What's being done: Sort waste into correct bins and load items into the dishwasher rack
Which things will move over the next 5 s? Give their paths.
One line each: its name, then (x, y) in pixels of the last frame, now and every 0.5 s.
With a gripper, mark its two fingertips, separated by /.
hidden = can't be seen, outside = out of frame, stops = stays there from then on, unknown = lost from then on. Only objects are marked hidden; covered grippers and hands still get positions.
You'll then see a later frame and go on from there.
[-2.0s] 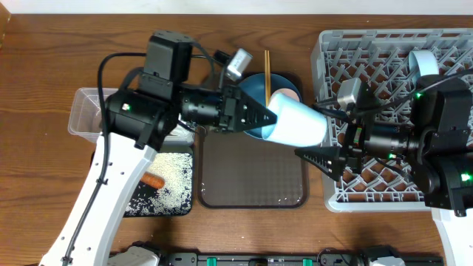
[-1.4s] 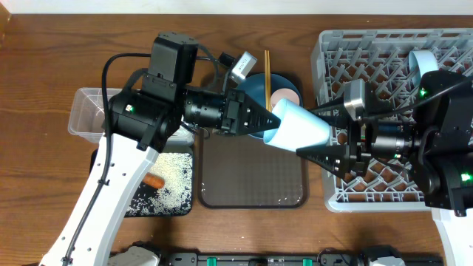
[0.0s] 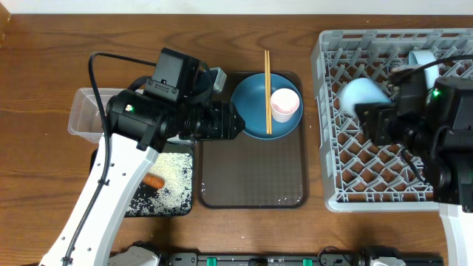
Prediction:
light blue cup: (364, 98) (376, 94) (372, 91) (370, 96) (371, 99) (371, 101) (369, 104) (362, 109) stops
robot's left gripper: (221, 127)/(242, 125) (212, 126)/(246, 124) (211, 127)/(247, 124) (211, 127)/(247, 124) (211, 127)/(247, 124) (211, 127)/(247, 124) (211, 127)/(247, 124) (211, 126)/(247, 124) (216, 107)/(252, 104) (222, 104)/(257, 92) (262, 102)/(279, 95)
robot's right gripper: (361, 106)/(386, 104) (372, 92)/(395, 96) (366, 87)/(388, 90) (364, 93)/(385, 96) (367, 96)/(388, 99) (367, 97)/(388, 100) (364, 97)/(391, 101) (362, 98)/(391, 102) (375, 98)/(418, 107) (378, 115)/(424, 125) (378, 118)/(423, 127)

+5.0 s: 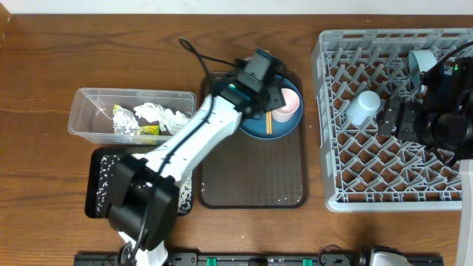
pink cup: (285, 104) (285, 106) (285, 107) (283, 98) (284, 104) (295, 120) (299, 125) (303, 131) (309, 129) (323, 124) (336, 119)
robot's left gripper: (262, 102)/(279, 95) (263, 111)/(279, 107) (270, 109)/(271, 109) (265, 92)/(266, 92) (266, 100)/(267, 100) (289, 121)/(289, 121) (289, 122)/(290, 122) (296, 129)/(296, 129) (289, 135)/(292, 135) (271, 133)/(280, 132) (246, 126)/(261, 125)
robot's right gripper: (378, 118)/(423, 127) (377, 120)/(423, 130) (377, 122)/(422, 132) (375, 123)/(419, 132) (329, 147)/(346, 123) (326, 150)/(332, 114) (310, 163)/(311, 125) (308, 157)/(309, 131) (308, 151)/(310, 126) (308, 147)/(310, 123) (327, 124)/(345, 114)

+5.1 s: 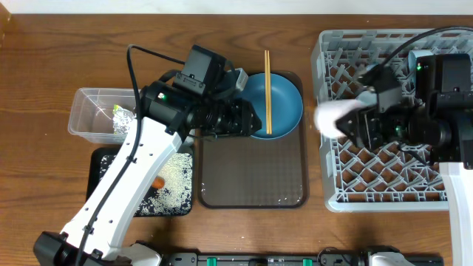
pink cup: (339, 118) (386, 139) (386, 152) (377, 160) (372, 164) (369, 165) (368, 165) (368, 165) (368, 165) hidden hidden
robot's left gripper: (243, 127)/(258, 126) (238, 132)/(254, 131) (238, 132)/(254, 131) (238, 132)/(254, 131) (238, 132)/(254, 131) (238, 132)/(254, 131) (217, 122)/(235, 122) (152, 110)/(175, 100) (141, 117)/(174, 100) stops
robot's right gripper: (342, 124)/(364, 119) (383, 136)/(410, 139) (378, 142)/(403, 146) (373, 151)/(396, 155) (369, 150)/(400, 157) (364, 149)/(402, 157) (336, 134)/(372, 139) (283, 128)/(316, 121) (250, 134)/(283, 123) (271, 103)/(281, 101) (271, 97)/(277, 96)

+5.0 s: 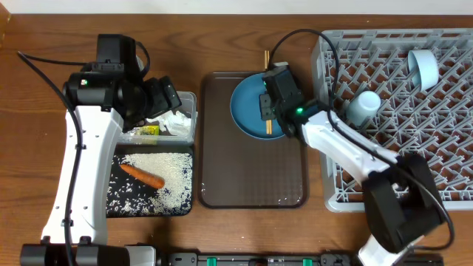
wooden chopstick: (269, 92) (269, 92) (267, 92) (265, 92) (265, 92) (265, 92) (266, 92) (268, 92) (269, 92) (267, 92) (279, 80)
robot's right gripper: (271, 97)/(277, 96) (272, 92)/(277, 91) (269, 96)/(276, 96) (269, 91)/(276, 91) (269, 92)/(276, 92) (265, 94)/(273, 94) (265, 99)/(273, 99) (266, 99)/(272, 99) (267, 100)/(271, 100) (267, 101)/(267, 101) (283, 90)/(283, 90)

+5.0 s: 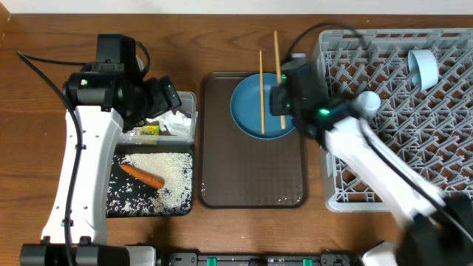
wooden chopstick: (279, 80) (339, 92) (336, 108) (336, 118) (336, 126) stops
wooden chopstick: (262, 92) (262, 92) (262, 92) (262, 92) (262, 92) (262, 92) (262, 92) (262, 92) (260, 92) (275, 86) (296, 97)
robot's right gripper: (283, 90)/(283, 90) (340, 106)/(340, 106) (336, 118)/(336, 118) (333, 123)/(342, 123) (322, 103)/(336, 103) (277, 84)/(288, 83) (252, 97)/(264, 95) (256, 99)/(263, 98) (260, 99)/(260, 99) (272, 93)/(272, 93) (334, 109)/(334, 109)

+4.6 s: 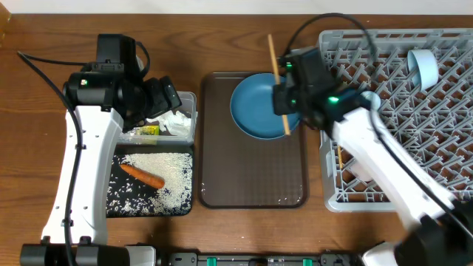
wooden chopstick: (279, 84) (301, 100) (323, 115) (336, 125) stops
dark blue plate: (266, 106) (266, 106) (266, 106) (266, 106) (266, 106) (266, 106) (266, 105) (267, 105) (268, 104) (259, 107) (319, 97)
robot's right gripper: (283, 94)/(283, 94) (342, 110)/(342, 110) (342, 118)/(347, 118) (328, 117)/(345, 117) (280, 98)/(293, 95) (234, 116)/(247, 110) (233, 124)/(244, 118) (234, 125)/(240, 121) (237, 121)/(237, 121) (227, 116)/(227, 116) (281, 95)/(281, 95)

